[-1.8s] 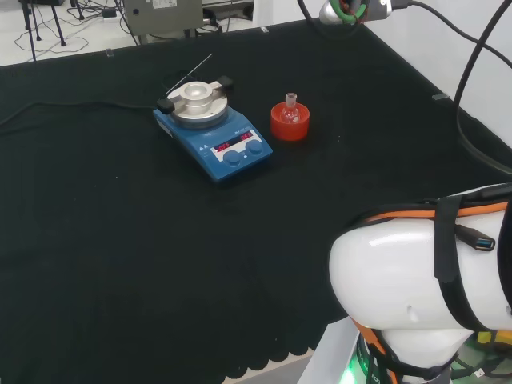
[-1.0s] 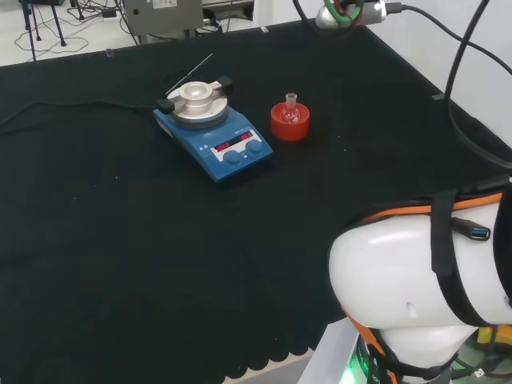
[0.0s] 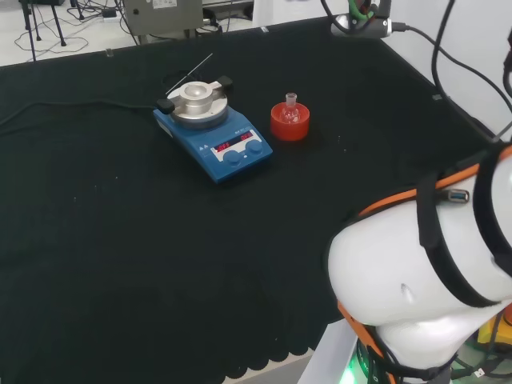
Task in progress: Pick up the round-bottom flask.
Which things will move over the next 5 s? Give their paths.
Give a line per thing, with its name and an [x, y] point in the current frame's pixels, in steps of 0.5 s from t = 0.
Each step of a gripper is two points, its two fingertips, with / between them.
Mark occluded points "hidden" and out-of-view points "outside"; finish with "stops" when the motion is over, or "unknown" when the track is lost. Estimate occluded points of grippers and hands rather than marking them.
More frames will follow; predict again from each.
robot gripper: outside [293, 19]/[314, 0] [292, 31]/[310, 8] [290, 42]/[307, 17] [288, 78]/[302, 54] [289, 87]/[302, 62] [288, 97]/[301, 72] [287, 102]/[298, 78] [286, 108]/[295, 84] [284, 107]/[292, 89] [285, 107]/[293, 90]

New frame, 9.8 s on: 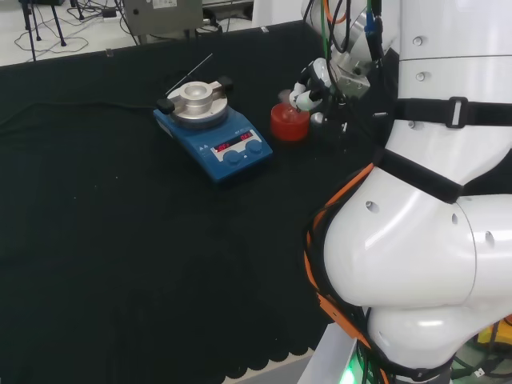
glass round-bottom flask: [289, 98] [286, 105] [284, 112] stops
robot gripper: [294, 101]/[296, 90] [288, 103]/[291, 87] [281, 105]/[287, 84] [273, 113]/[277, 90] [271, 118]/[274, 95] [270, 121]/[274, 100] [270, 122]/[273, 102] [269, 121]/[274, 104] [273, 121]/[277, 105] [277, 121]/[280, 105] [277, 121]/[280, 103]

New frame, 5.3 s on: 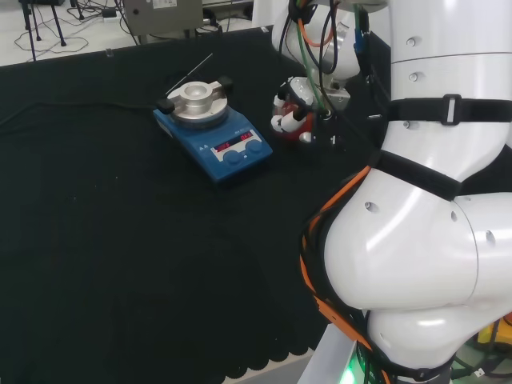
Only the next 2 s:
glass round-bottom flask: [286, 114] [286, 114] [286, 113] [287, 108] [287, 100]
robot gripper: [276, 121]/[278, 103] [275, 121]/[278, 105] [275, 120]/[279, 104] [275, 113]/[279, 102] [275, 104]/[278, 95]

